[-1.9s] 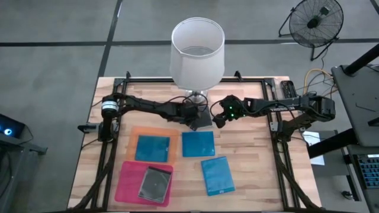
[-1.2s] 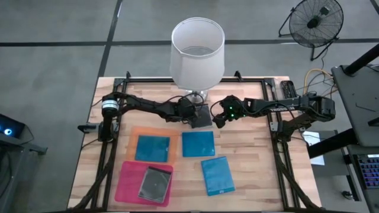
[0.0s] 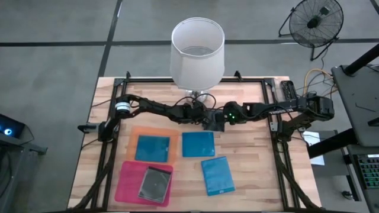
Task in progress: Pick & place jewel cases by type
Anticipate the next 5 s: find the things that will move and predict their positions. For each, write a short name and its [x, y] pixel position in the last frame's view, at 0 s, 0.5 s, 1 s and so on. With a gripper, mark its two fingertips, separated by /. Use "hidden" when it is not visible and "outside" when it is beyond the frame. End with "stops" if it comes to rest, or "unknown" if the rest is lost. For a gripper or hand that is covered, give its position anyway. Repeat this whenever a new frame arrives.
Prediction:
black CD jewel case: [214, 120] [214, 120] [214, 120] [216, 121] [219, 122] [220, 123] [220, 123] [220, 123] [220, 123] [222, 124] [228, 126]
robot's left gripper: [203, 114]/[203, 114] [204, 114]/[204, 114] [203, 116]/[203, 116] [206, 117]/[206, 117] [209, 118]/[209, 118] [211, 129]/[211, 129] [211, 139]/[211, 139] [212, 146]/[212, 146] [211, 151]/[211, 151] stops
robot's right gripper: [217, 120]/[226, 120] [218, 127]/[228, 128] [217, 127]/[227, 129] [215, 130]/[225, 132] [223, 129]/[233, 131] [227, 121]/[236, 117] [221, 110]/[222, 110] [211, 113]/[211, 113] [206, 116]/[206, 116] [210, 117]/[210, 117] [218, 118]/[218, 118]

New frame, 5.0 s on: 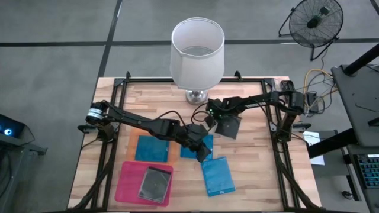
black CD jewel case: [228, 126] [233, 128] [243, 137] [245, 138] [245, 138] [245, 138] [245, 138] [242, 133] [238, 125] [237, 122] [236, 121]
robot's left gripper: [211, 153]/[211, 153] [209, 157]/[209, 157] [198, 164]/[198, 164] [194, 164]/[194, 164] [195, 162]/[195, 162] [197, 159]/[197, 159] [198, 157]/[198, 157] [199, 156]/[199, 156] [199, 156]/[199, 156] [201, 135]/[201, 135] [197, 123]/[197, 123]
robot's right gripper: [218, 118]/[218, 118] [223, 119]/[223, 119] [234, 126]/[234, 126] [238, 125]/[238, 125] [249, 141]/[249, 141] [257, 153]/[257, 153] [253, 156]/[253, 156] [245, 152]/[245, 152] [235, 138]/[235, 138] [226, 126]/[226, 126] [238, 123]/[238, 123]

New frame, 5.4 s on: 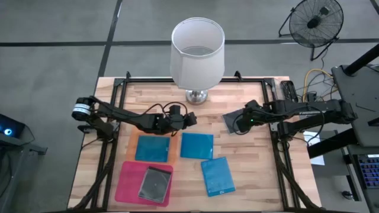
robot's left gripper: [196, 117]/[196, 117] [212, 123]/[212, 123] [221, 125]/[221, 125] [220, 123]/[220, 123] [217, 123]/[217, 123] [218, 124]/[218, 124] stops
robot's right gripper: [245, 120]/[245, 120] [250, 116]/[251, 115] [248, 112]/[254, 109] [243, 115]/[251, 112] [243, 115]/[251, 112] [242, 115]/[251, 113] [240, 117]/[249, 116] [238, 119]/[247, 118] stops

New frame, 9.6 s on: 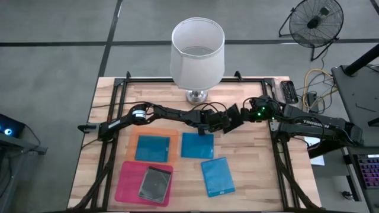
black CD jewel case: [230, 118] [230, 121] [232, 121] [240, 115] [233, 119] [227, 123] [202, 150] [194, 155] [189, 157] [189, 154] [188, 153]
robot's left gripper: [219, 128]/[219, 128] [220, 131]/[220, 131] [223, 132]/[223, 132] [225, 137]/[225, 137] [214, 127]/[214, 127] [198, 127]/[198, 127] [176, 123]/[176, 124] [172, 130]/[168, 141] [175, 141]/[173, 151] [179, 146]/[178, 156] [180, 141]/[180, 151]
robot's right gripper: [236, 117]/[237, 117] [236, 119]/[236, 119] [239, 118]/[239, 118] [248, 112]/[248, 112] [253, 108]/[253, 108] [238, 117]/[238, 116] [214, 141]/[213, 140] [201, 148]/[201, 148] [197, 149]/[197, 148] stops

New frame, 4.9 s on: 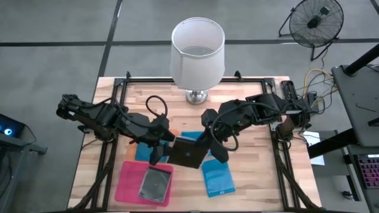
black CD jewel case: [188, 153] [188, 152] [188, 152] [188, 151] [188, 150] [175, 149] [163, 160] [157, 173] [152, 179] [153, 183] [154, 185]
robot's left gripper: [180, 141]/[180, 151] [179, 145]/[179, 150] [178, 148]/[178, 151] [178, 149]/[178, 150] [176, 149]/[176, 150] [165, 148]/[165, 148] [153, 156]/[153, 156] [149, 173]/[149, 173] [144, 178]/[144, 178] [146, 184]/[146, 184] [147, 185]/[147, 186]
robot's right gripper: [196, 147]/[196, 146] [196, 147]/[196, 146] [197, 147]/[197, 146] [196, 148]/[196, 146] [203, 138]/[202, 124] [230, 106]/[234, 90] stops

